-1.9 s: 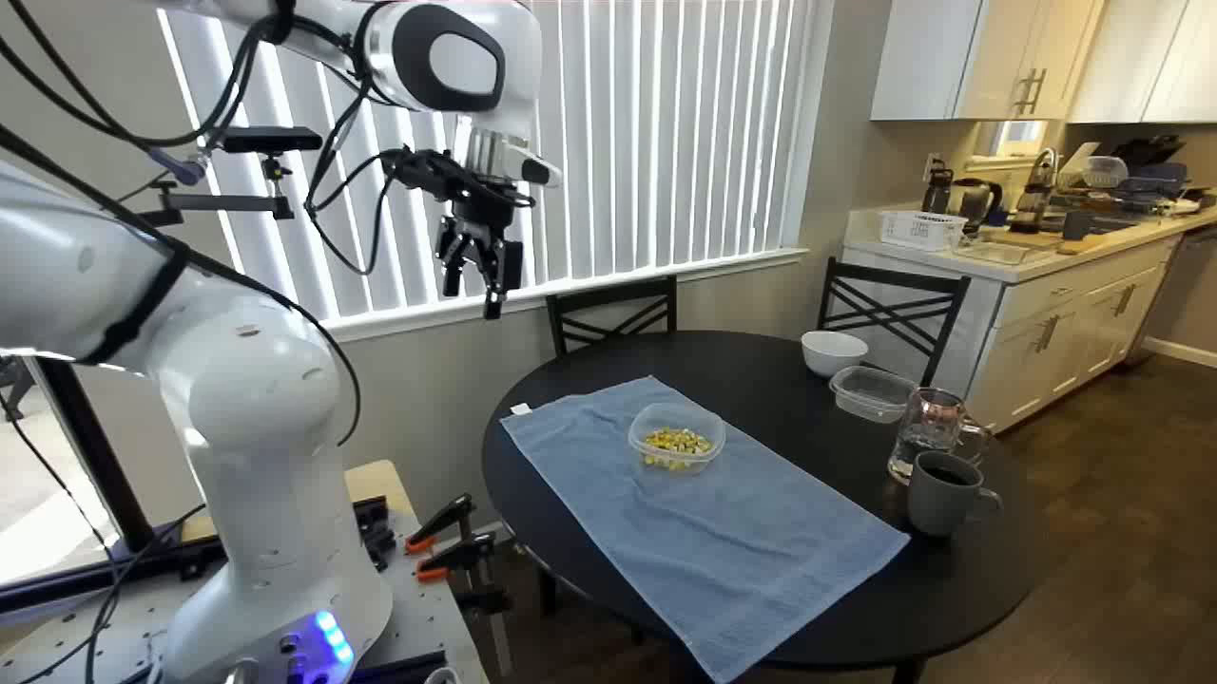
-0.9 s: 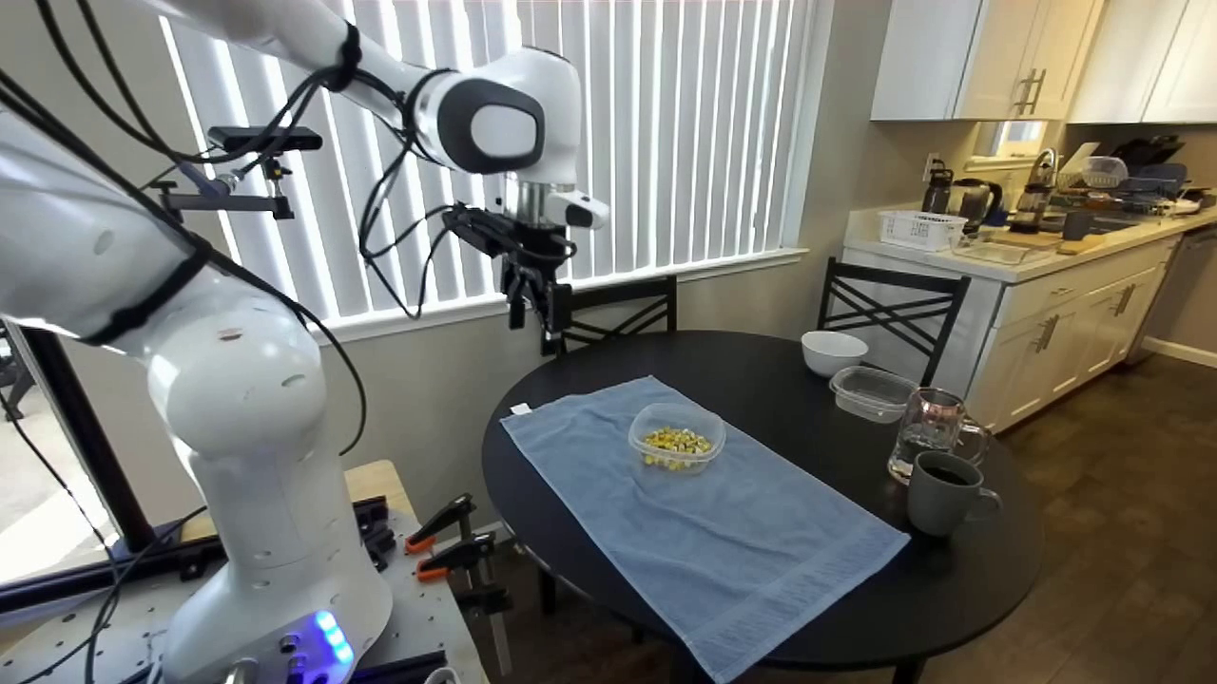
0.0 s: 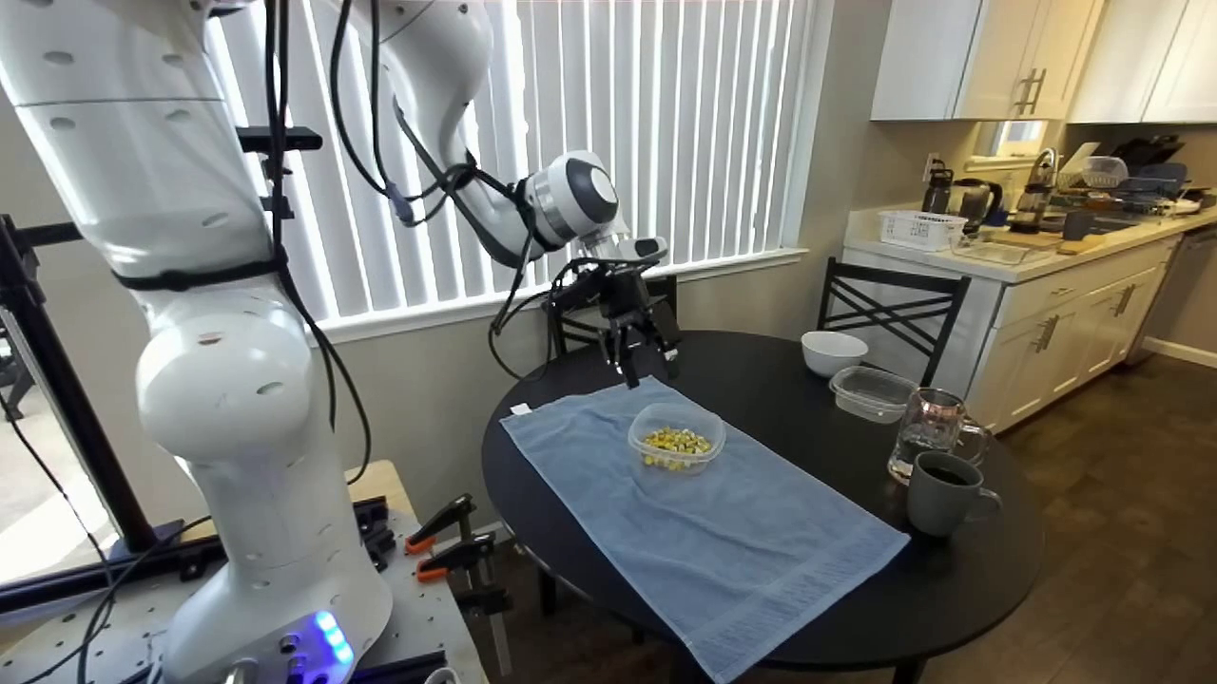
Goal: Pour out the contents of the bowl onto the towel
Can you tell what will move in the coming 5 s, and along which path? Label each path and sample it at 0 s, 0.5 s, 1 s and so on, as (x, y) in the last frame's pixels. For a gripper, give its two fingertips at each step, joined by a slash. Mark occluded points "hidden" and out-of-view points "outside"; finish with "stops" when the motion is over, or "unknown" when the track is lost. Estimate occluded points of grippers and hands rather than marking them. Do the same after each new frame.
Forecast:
clear plastic bowl: (677, 437) (677, 437) (677, 437) (677, 437) (677, 437) (677, 437) (677, 437) (677, 437) (680, 438) (699, 442) (716, 437)
small yellow candies: (677, 447) (677, 447) (677, 447) (677, 447) (677, 447) (677, 447) (677, 447) (677, 447) (678, 448) (695, 450) (713, 449)
gripper: (674, 377)/(638, 386) (681, 348)/(651, 372) (668, 359)/(642, 381) (678, 382)/(652, 402) (674, 364)/(646, 381) (645, 385)/(614, 392) (651, 416)/(619, 424) (658, 423)/(626, 432) (664, 420)/(631, 432) (684, 423)/(651, 442) (708, 403)/(677, 428)

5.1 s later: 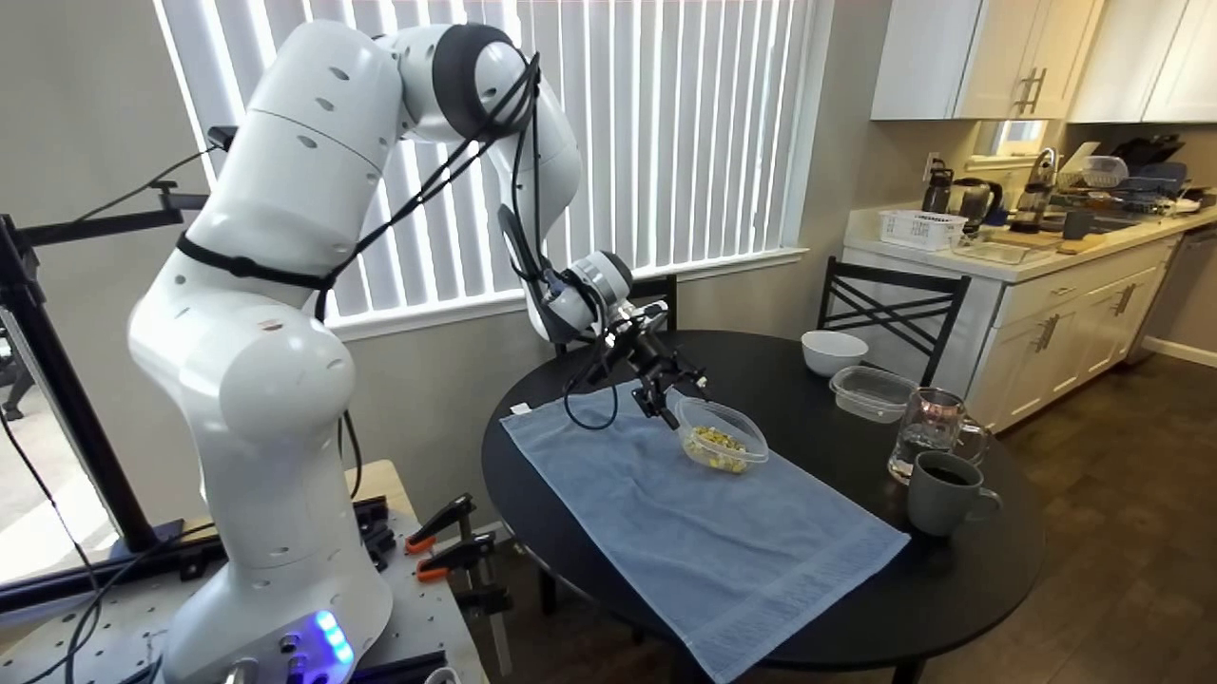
gripper: (710, 400)/(680, 426) (713, 401)/(690, 423) (702, 410)/(692, 418) (678, 408)/(678, 408) (676, 408)/(670, 412) (675, 397)/(653, 411) (682, 408)/(651, 429) (696, 417)/(668, 439) (690, 423)/(676, 432) (678, 431)/(674, 432) (686, 417)/(684, 416)

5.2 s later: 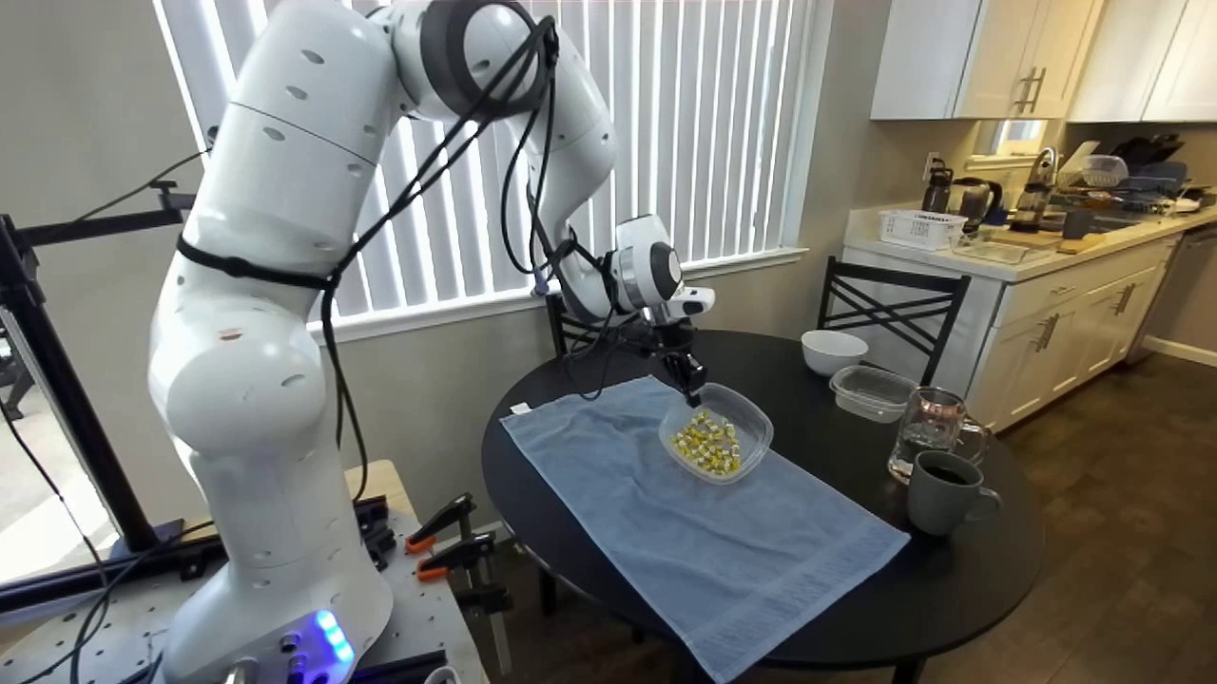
clear plastic bowl: (717, 433) (729, 416) (741, 399) (749, 387) (750, 384) (757, 370) (755, 380) (751, 397) (747, 414) (762, 397) (772, 383)
small yellow candies: (707, 443) (722, 427) (737, 411) (747, 400) (744, 399) (748, 391) (737, 413) (722, 442) (707, 471) (708, 482) (708, 482)
gripper: (697, 405)/(695, 404) (725, 370)/(723, 369) (738, 362)/(737, 361) (739, 354)/(739, 352) (744, 362)/(745, 360) (755, 333)/(756, 331) (732, 327)/(733, 325) (721, 372)/(722, 370) (733, 386)/(734, 385) (745, 380)/(745, 379) (752, 365)/(752, 365)

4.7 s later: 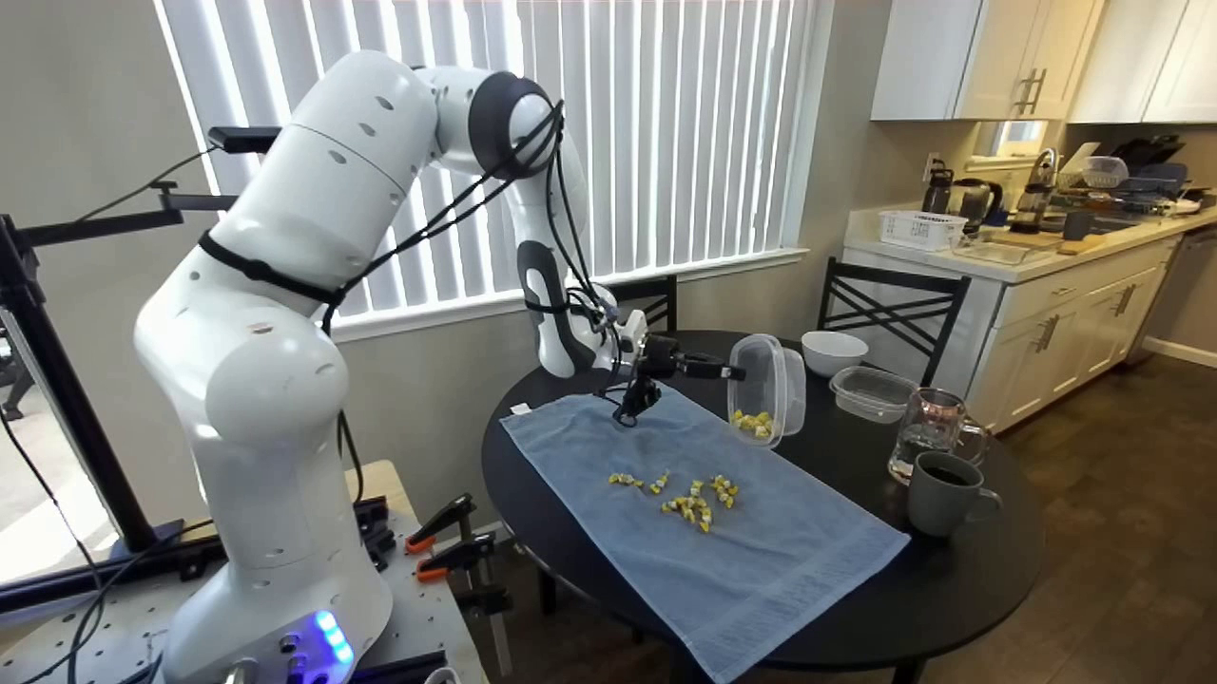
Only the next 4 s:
clear plastic bowl: (766, 391) (775, 379) (766, 391) (752, 396) (761, 376) (767, 361) (764, 383) (751, 430) (738, 449)
gripper: (746, 373)/(746, 373) (754, 364)/(755, 364) (748, 379)/(749, 379) (741, 375)/(742, 375) (751, 357)/(752, 357) (751, 347)/(752, 347) (753, 377)/(755, 377) (743, 414)/(744, 413) (736, 428)/(737, 428)

